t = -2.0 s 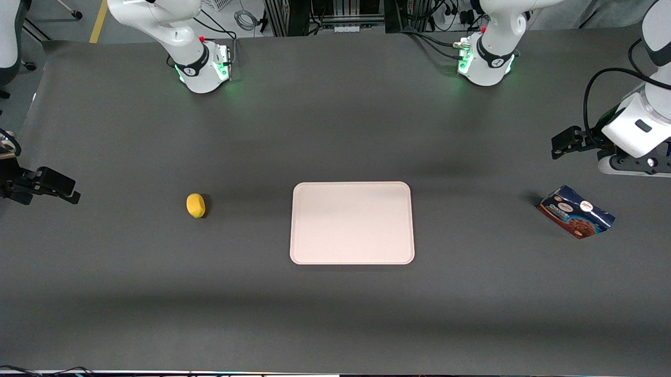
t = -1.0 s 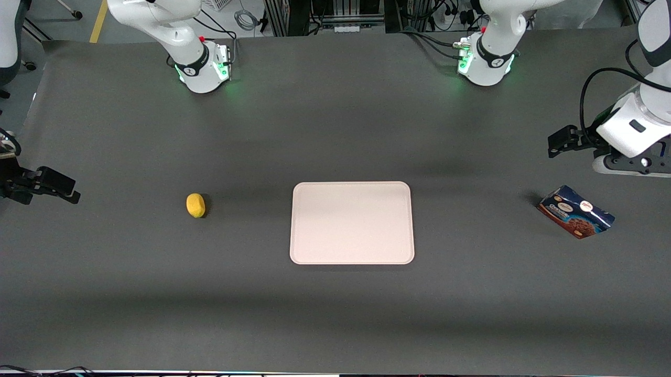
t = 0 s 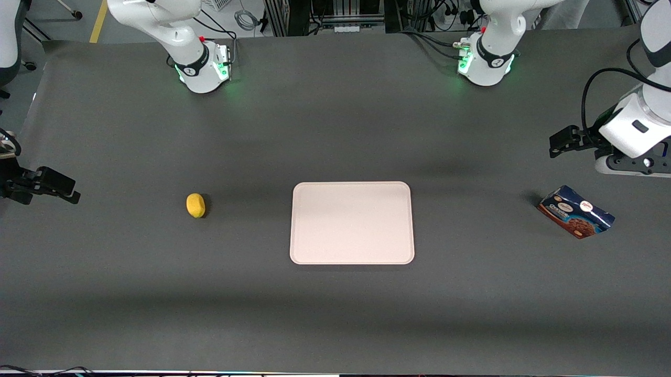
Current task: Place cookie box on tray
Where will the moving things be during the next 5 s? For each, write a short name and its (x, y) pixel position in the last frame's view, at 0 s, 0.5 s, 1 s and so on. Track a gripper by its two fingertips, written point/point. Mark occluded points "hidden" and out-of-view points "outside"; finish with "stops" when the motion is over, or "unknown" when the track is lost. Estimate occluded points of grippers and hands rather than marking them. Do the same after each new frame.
blue cookie box: (577, 213) (577, 213) (577, 213) (577, 213) (577, 213) (577, 213) (577, 213) (576, 214) (578, 216) (601, 218) (628, 201)
right gripper: (551, 154)/(551, 140) (591, 153)/(595, 145) (598, 166)/(602, 161) (576, 182)/(581, 179) (569, 197)/(574, 191) (571, 207)/(577, 200) (568, 212)/(576, 205) (566, 213)/(574, 206) (570, 214)/(576, 209) (594, 216)/(598, 212) (621, 199)/(624, 194)

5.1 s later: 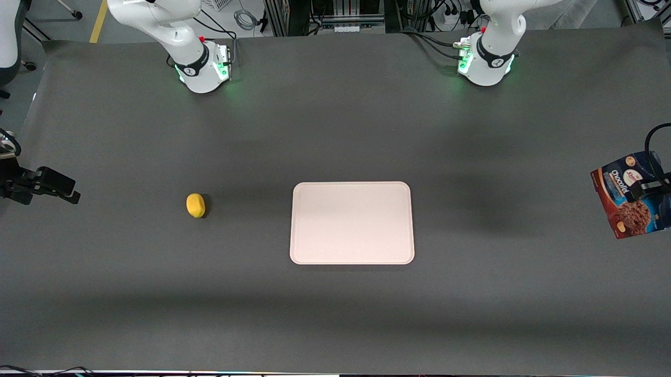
blue cookie box: (635, 195) (550, 193) (452, 181) (390, 194) (391, 213) (387, 219) stops
right gripper: (629, 193)/(631, 187) (546, 189)/(549, 184) (444, 180)/(452, 178) (382, 195)/(399, 195) (383, 212)/(400, 212) (379, 218)/(396, 218) (378, 218)/(396, 218) (376, 219)/(399, 219) (372, 218)/(406, 218) (403, 201)/(439, 201) (503, 184)/(516, 178)

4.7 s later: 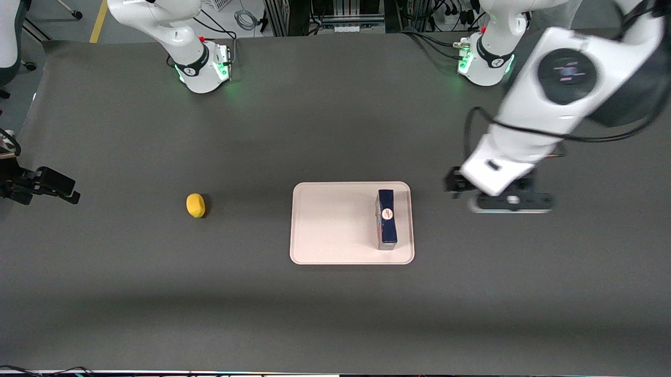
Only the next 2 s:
right gripper: (449, 184)/(477, 184) (551, 183)/(551, 172) (543, 171)/(542, 160) (538, 165)/(537, 155) (535, 164)/(534, 152)

